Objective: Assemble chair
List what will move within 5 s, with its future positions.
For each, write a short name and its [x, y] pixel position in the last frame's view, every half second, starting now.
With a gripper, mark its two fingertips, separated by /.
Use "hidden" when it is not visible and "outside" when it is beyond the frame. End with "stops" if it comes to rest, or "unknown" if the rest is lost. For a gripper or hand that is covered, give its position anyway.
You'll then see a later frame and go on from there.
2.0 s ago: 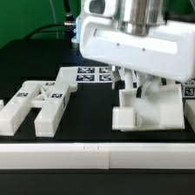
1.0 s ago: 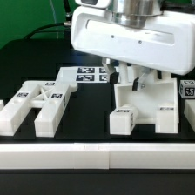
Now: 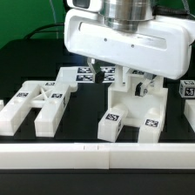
gripper: [102, 83]/[137, 93] [88, 85]/[125, 94] [77, 85]/[113, 93] [29, 82]/[66, 86] [26, 82]/[62, 86] [17, 82]/[52, 83] [16, 87]/[51, 88] [17, 94]/[53, 95] [19, 106]/[57, 106] [23, 109]/[60, 110] [34, 117]/[70, 118]

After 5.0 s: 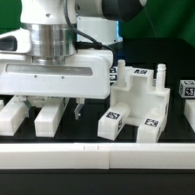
white chair backrest: [37, 105] [37, 105] [37, 105] [34, 100] [30, 94] [33, 71] [45, 55] [58, 40] [75, 38] [90, 42] [112, 41]
gripper: [34, 117]/[70, 118] [34, 118]/[69, 120] [32, 118]/[67, 120] [41, 118]/[57, 119] [36, 107]/[52, 108] [38, 70]/[55, 70] [39, 71]/[56, 70] [66, 47]/[83, 46] [75, 47]/[91, 47] [102, 51]/[121, 54] [119, 50]/[138, 52]

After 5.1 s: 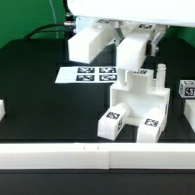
white chair backrest: [116, 40] [127, 42] [146, 45] [144, 47] [141, 50] [144, 54] [144, 54] [141, 54] [141, 55] [142, 58] [141, 60]
gripper: [126, 51]/[145, 53] [132, 52]/[151, 55] [155, 53]/[175, 55] [152, 56]/[171, 57] [148, 58]/[167, 60] [152, 62]/[170, 63] [152, 62]/[170, 64] [148, 62]/[167, 64] [149, 63]/[167, 64] [150, 66]/[168, 68] [148, 71]/[167, 73]

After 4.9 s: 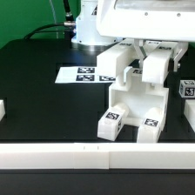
white chair seat with legs: [136, 105] [135, 106] [134, 106] [134, 106] [136, 97] [136, 97] [136, 97] [136, 97] [136, 97] [134, 102] [131, 107]
white chair backrest: [142, 59] [141, 63] [140, 68] [138, 75] [139, 73] [139, 73] [139, 73] [139, 73] [139, 73] [138, 76] [137, 80]
gripper: [149, 69]/[168, 70] [147, 76]/[165, 79] [147, 79]/[165, 81] [147, 79]/[166, 81] [138, 78]/[175, 83] [136, 78]/[177, 83] [137, 59]/[179, 62] [136, 52]/[177, 53] [122, 56]/[161, 59] [116, 66]/[154, 69] [108, 75]/[149, 79]

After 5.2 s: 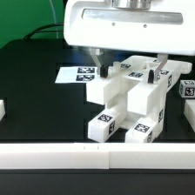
gripper: [107, 77]/[148, 82] [108, 80]/[150, 85] [110, 80]/[154, 85] [117, 61]/[161, 64] [158, 30]/outside [175, 32]/outside outside outside [191, 60]/outside [189, 63]/outside [185, 75]/outside

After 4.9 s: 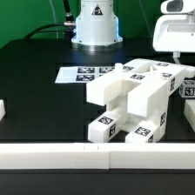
white cube nut with markers: [188, 89] [188, 89] [188, 89] [189, 89] [191, 83] [193, 53] [188, 40] [176, 33] [164, 31] [154, 34] [153, 47]
gripper: [186, 73]/outside [182, 79]/outside [179, 84]/outside [182, 86]/outside [187, 86]/outside outside [178, 38]/[193, 37] [168, 34]/[185, 33] [161, 31]/[178, 30] [142, 34]/[161, 33] [141, 46]/[160, 46]

